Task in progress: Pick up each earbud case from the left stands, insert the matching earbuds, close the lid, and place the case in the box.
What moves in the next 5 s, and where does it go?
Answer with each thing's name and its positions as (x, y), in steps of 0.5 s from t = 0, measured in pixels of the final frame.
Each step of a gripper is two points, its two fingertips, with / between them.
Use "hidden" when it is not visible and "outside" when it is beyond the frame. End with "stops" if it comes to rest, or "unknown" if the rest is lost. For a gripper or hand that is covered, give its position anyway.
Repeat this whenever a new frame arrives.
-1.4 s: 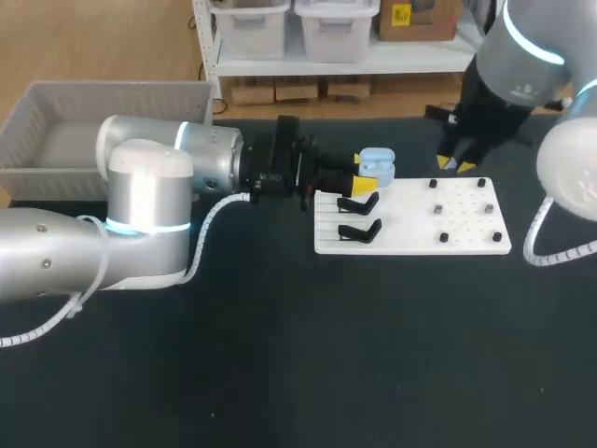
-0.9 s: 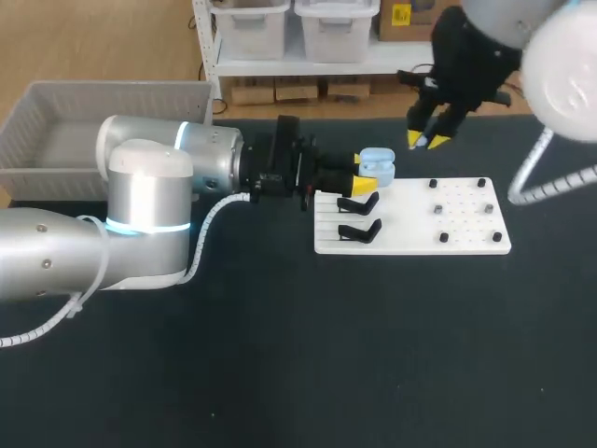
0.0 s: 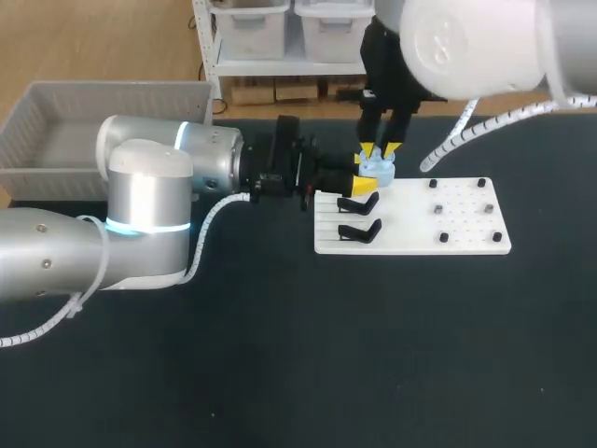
light blue earbud case: (377, 168) (377, 168) (377, 168) (377, 168) (377, 168) (377, 168) (377, 168) (377, 168) (377, 169) (377, 172) (325, 123)
light blue earbud: (376, 155) (374, 157) (373, 158) (373, 160) (372, 162) (371, 165) (370, 167) (370, 167) (370, 167) hidden hidden
robot's left gripper: (376, 170)/(376, 181) (376, 170)/(376, 181) (376, 170)/(376, 181) (376, 170)/(376, 181) (377, 170)/(376, 181) (377, 170)/(376, 181) (376, 170)/(376, 181) (376, 170)/(376, 181) (377, 170)/(376, 181) (376, 170)/(376, 181) (338, 125)/(338, 138)
robot's right gripper: (370, 155)/(382, 155) (370, 161)/(381, 161) (366, 160)/(377, 159) (367, 161)/(379, 161) (366, 164)/(377, 163) (355, 152)/(387, 155) (374, 114)/(430, 133) (381, 141)/(437, 157) (388, 150)/(445, 167) (387, 133)/(444, 152) (416, 117)/(473, 144)

